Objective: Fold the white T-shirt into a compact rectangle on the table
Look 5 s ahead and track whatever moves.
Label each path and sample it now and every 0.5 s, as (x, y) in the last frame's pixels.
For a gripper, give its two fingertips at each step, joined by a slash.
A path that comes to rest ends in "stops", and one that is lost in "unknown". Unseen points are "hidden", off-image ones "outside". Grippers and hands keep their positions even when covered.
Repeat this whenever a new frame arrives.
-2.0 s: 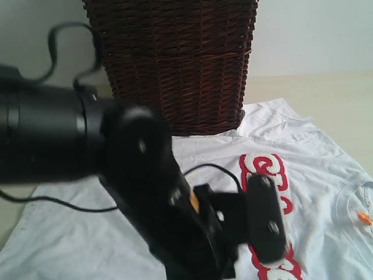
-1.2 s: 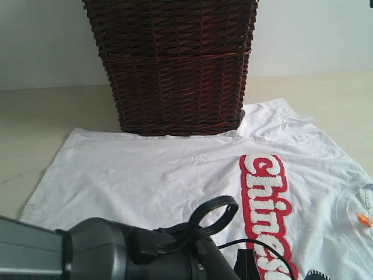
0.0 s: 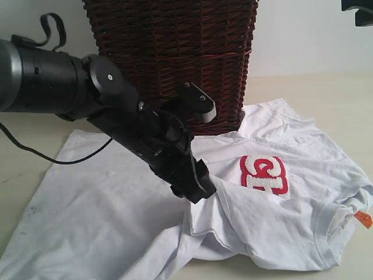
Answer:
white T-shirt: (189, 198) (189, 198) (195, 201) (201, 203) (208, 209) (219, 220) (219, 220) (217, 218) (210, 215) (205, 214) (202, 213)
robot's left gripper: (198, 170)/(217, 196) (226, 222)/(227, 247) (214, 206)/(209, 241) (225, 239)/(225, 242) outside outside outside outside outside (88, 161)/(88, 161) (90, 184)/(91, 184)
robot's right gripper: (354, 21)/(355, 21) (351, 25)/(351, 25) (351, 25)/(351, 25) (350, 25)/(351, 25) (347, 30)/(347, 30) (310, 119)/(310, 119) (296, 155)/(296, 155) (295, 144)/(295, 144) (288, 132)/(288, 132) (293, 139)/(293, 139) (303, 161)/(303, 161)

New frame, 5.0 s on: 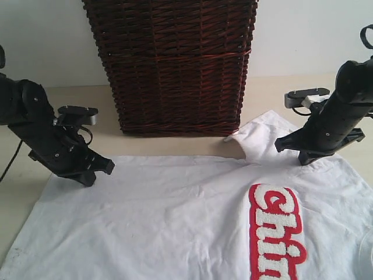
white T-shirt: (202, 213) (199, 209) (210, 204) (211, 204) (212, 203) (214, 203) (221, 201) (224, 201) stops
robot's left gripper: (90, 184)/(91, 184) (83, 170)/(83, 171) (100, 161)/(100, 161) (95, 138)/(103, 140) (97, 147)/(98, 148) (91, 147)/(92, 147) (78, 150)/(88, 158) (82, 182)/(82, 215) (87, 196)/(84, 241) (73, 196)/(49, 248) (69, 196)/(51, 246)
robot's right gripper: (303, 161)/(303, 161) (300, 141)/(300, 141) (338, 132)/(338, 132) (338, 89)/(338, 89) (372, 176)/(372, 176) (358, 171)/(358, 171) (350, 155)/(350, 155) (354, 95)/(354, 95) (345, 93)/(345, 93) (344, 92)/(344, 93) (340, 90)/(340, 90)

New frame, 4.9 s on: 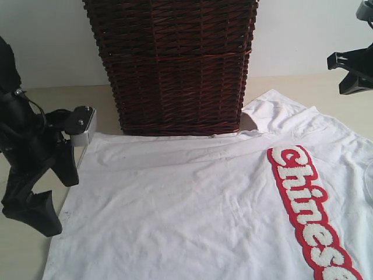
white T-shirt: (224, 201) (224, 201) (224, 201) (224, 201) (224, 201) (222, 202) (203, 204) (193, 205) stops
robot's left gripper: (74, 187)/(56, 235) (73, 196)/(58, 250) (71, 201)/(58, 255) (71, 205)/(57, 259) (70, 205)/(58, 259) (67, 223)/(66, 228) (30, 205)/(29, 209) (8, 218)/(7, 223) (12, 218)/(11, 222) (13, 218)/(12, 222) (16, 217)/(15, 221)
robot's right gripper: (340, 90)/(340, 90) (339, 90)/(340, 90) (340, 90)/(340, 90) (340, 90)/(340, 90) (341, 91)/(341, 91) (342, 92)/(343, 92) (343, 92)/(343, 92) (321, 163)/(326, 144) (353, 228)/(347, 190) (367, 239)/(353, 201) (359, 218)/(358, 215)

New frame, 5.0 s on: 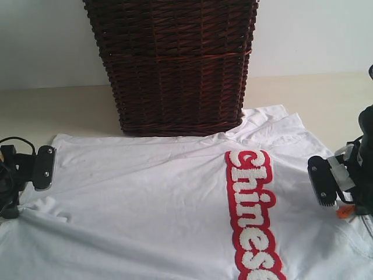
white T-shirt: (191, 205) (192, 204) (204, 195) (192, 125) (189, 125) (190, 201) (188, 196) (193, 200) (194, 201) (194, 201) (194, 205)
robot's left gripper: (16, 217)/(15, 221) (18, 206)/(17, 210) outside outside outside outside outside outside (22, 161)/(23, 162) (39, 216)/(40, 217) (48, 221)/(49, 221)
robot's right gripper: (359, 218)/(358, 215) (346, 184)/(346, 181) outside outside outside outside (328, 128)/(335, 121) (326, 99)/(345, 88) (319, 139)/(319, 139) (313, 183)/(313, 183) (306, 195)/(307, 195)

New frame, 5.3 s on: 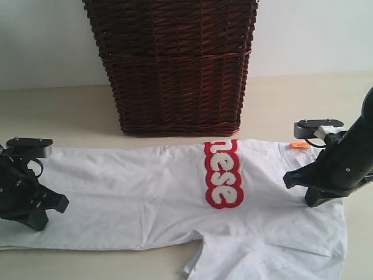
white T-shirt: (194, 207) (192, 229) stops
robot's left gripper: (42, 236)/(42, 236) outside outside outside outside outside outside outside outside outside outside
robot's right gripper: (309, 207)/(309, 207) (328, 187)/(328, 187) (291, 148)/(303, 143) (309, 97)/(323, 94) (310, 94)/(324, 91) (310, 94)/(324, 91) (310, 94)/(324, 91) (310, 94)/(324, 91) (310, 94)/(324, 91) (310, 94)/(324, 91) (314, 97)/(328, 92)

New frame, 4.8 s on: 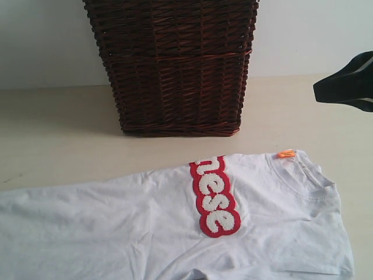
white T-shirt: (190, 229) (190, 229) (190, 229) (190, 229) (190, 229) (190, 229) (185, 233) (176, 231) stops
robot's right gripper: (310, 94)/(324, 91) (316, 96)/(329, 91) (290, 122)/(296, 120) (310, 273)/(310, 273) outside outside outside (249, 219)/(248, 212) (243, 204)/(242, 175) (264, 226)/(265, 214) (242, 231)/(242, 231)

